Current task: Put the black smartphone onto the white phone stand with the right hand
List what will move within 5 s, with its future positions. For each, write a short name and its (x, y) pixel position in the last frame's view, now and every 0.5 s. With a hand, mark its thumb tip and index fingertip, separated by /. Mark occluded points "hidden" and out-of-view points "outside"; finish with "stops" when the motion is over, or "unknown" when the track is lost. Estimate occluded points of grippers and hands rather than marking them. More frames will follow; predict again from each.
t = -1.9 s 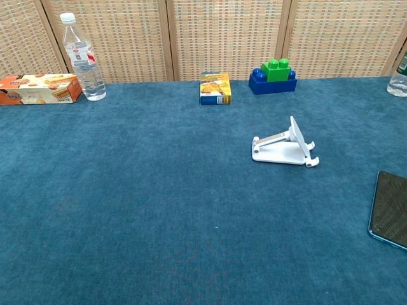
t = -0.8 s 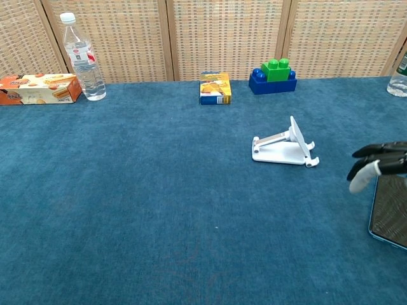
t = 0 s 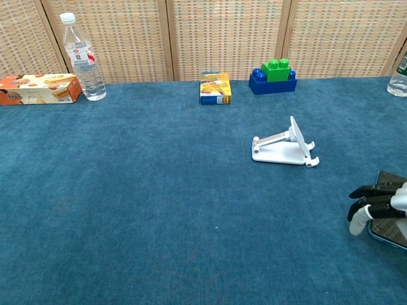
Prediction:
black smartphone: (394, 210) (401, 200) (399, 180) (403, 176) (402, 176) (402, 176) (402, 176) (402, 176) (402, 176) (404, 163) (406, 135)
right robot hand: (406, 247)/(355, 232) (406, 261)/(400, 253) outside outside outside outside (406, 187)/(401, 154) outside outside outside outside

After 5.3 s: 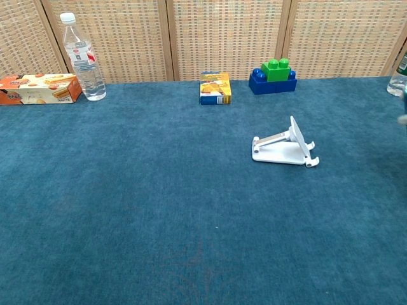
black smartphone: (406, 107) (369, 86) (320, 96) (301, 105) (302, 112) (297, 114) (292, 114) (290, 115) (290, 121) (293, 125) (293, 119)
right robot hand: (399, 119)/(404, 98) (355, 93)/(355, 75) (313, 104)/(307, 86) (295, 113)/(286, 96) (295, 118)/(287, 102) (288, 120)/(280, 105) (283, 119)/(275, 104) (280, 120)/(273, 106) (280, 124)/(271, 109) (281, 128)/(268, 110) (286, 117)/(266, 84)

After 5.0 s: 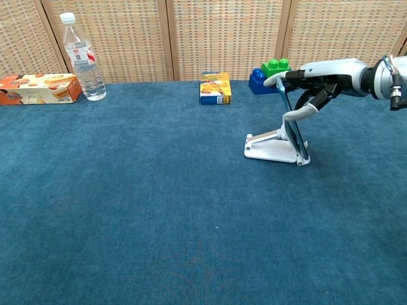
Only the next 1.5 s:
right robot hand: (285, 117)/(265, 84) (296, 121)/(273, 89) (308, 123)/(284, 86) (357, 98)/(333, 56)

